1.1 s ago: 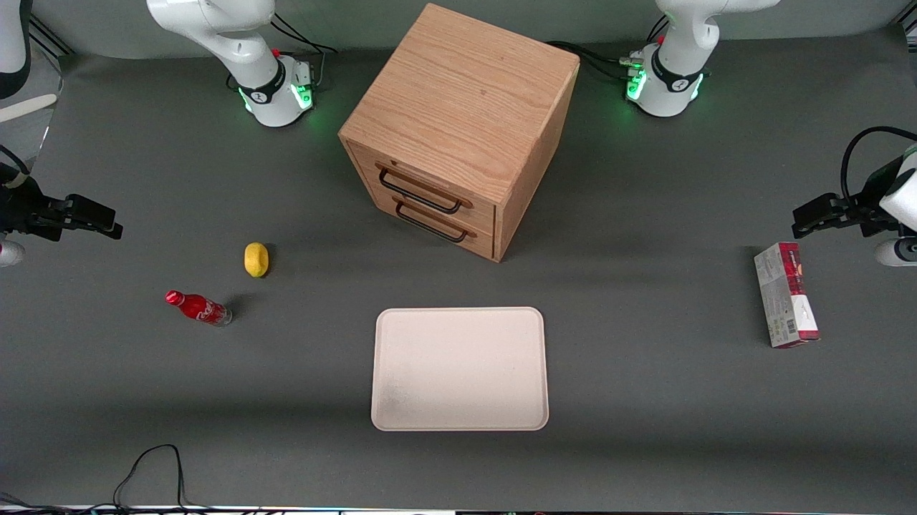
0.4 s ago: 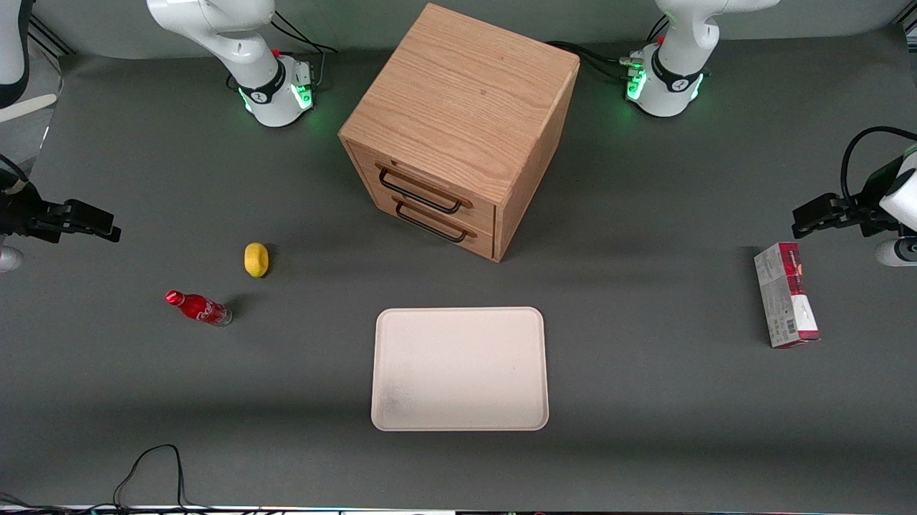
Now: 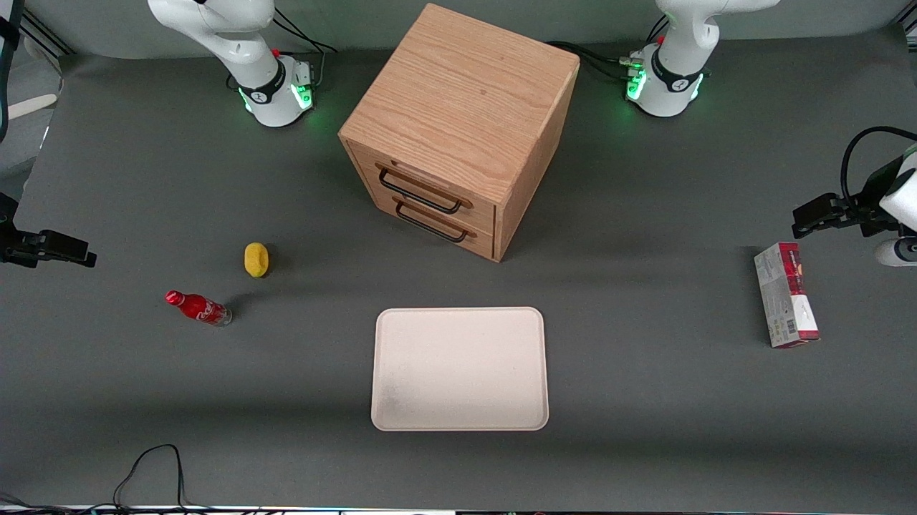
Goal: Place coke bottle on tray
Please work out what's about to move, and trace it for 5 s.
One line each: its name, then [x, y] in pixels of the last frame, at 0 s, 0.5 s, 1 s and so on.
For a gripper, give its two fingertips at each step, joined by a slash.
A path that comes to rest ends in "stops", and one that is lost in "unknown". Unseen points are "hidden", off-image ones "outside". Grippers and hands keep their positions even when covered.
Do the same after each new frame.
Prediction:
red coke bottle: [202, 308] [202, 308] [202, 308] [202, 308] [202, 308] [202, 308] [198, 307] [143, 294] [118, 281] [215, 325] [328, 324]
gripper: [40, 262]/[93, 262] [75, 273]/[125, 272] [132, 286]/[174, 285] [154, 302]/[194, 301] [158, 304]/[197, 302] [170, 303]/[191, 301] [173, 303]/[186, 302] [95, 284]/[112, 282] [56, 258]/[76, 255] [202, 336]/[221, 328] [327, 314]/[344, 304]

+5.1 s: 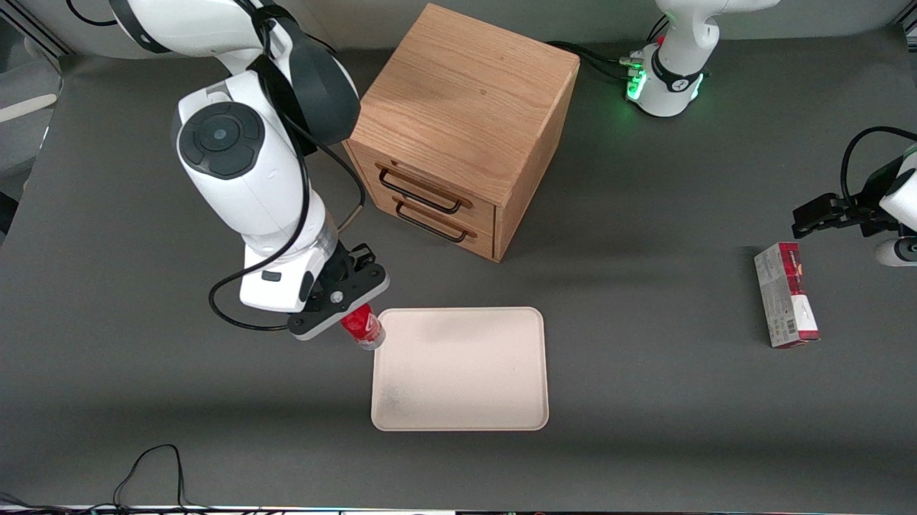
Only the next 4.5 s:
red coke bottle: [360, 323] [380, 356] [391, 373] [392, 378] stops
gripper: [339, 310]/[355, 299] [368, 344]/[382, 334] [373, 362]/[386, 352] [378, 370]/[391, 361] [374, 378]/[393, 365] [356, 376]/[397, 349] [279, 316]/[331, 286] [138, 284]/[202, 266] [60, 249]/[120, 241] [50, 246]/[109, 240]

